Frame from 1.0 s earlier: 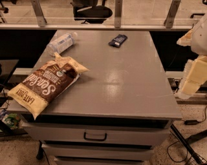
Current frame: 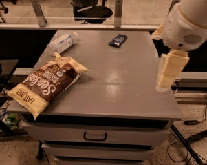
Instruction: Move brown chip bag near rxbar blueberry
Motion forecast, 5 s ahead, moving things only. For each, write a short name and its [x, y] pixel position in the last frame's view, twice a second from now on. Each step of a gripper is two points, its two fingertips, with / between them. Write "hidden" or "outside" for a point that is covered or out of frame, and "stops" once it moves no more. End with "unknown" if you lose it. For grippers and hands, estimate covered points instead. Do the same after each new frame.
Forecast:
brown chip bag: [48, 83] [48, 83] [48, 83] [48, 83] [48, 83] [48, 83] [48, 83] [48, 83] [48, 83] [49, 72] [51, 60]
robot gripper with yellow fingers: [161, 90]/[153, 37] [128, 91]/[116, 40] [96, 94]/[81, 45] [79, 95]/[64, 53] [62, 96]/[47, 60] [49, 97]/[36, 65] [47, 96]/[38, 65] [56, 93]/[36, 67] [60, 87]/[38, 68] [60, 74]/[44, 58] [59, 61]/[49, 47]

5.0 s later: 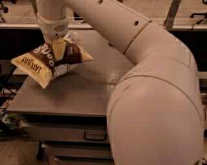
brown chip bag: [51, 60] [49, 52] [52, 50] [73, 44] [98, 37] [122, 32] [133, 31] [139, 31] [140, 33] [143, 34] [143, 37]
robot gripper with yellow fingers: [59, 61]/[49, 47] [57, 53]/[51, 40] [59, 51]/[53, 38] [77, 45]/[74, 33] [101, 39]/[102, 27] [125, 34]/[127, 23] [134, 33]/[137, 23] [140, 33]/[142, 23] [141, 34]/[144, 25] [144, 35]/[146, 27] [144, 41]/[147, 27]

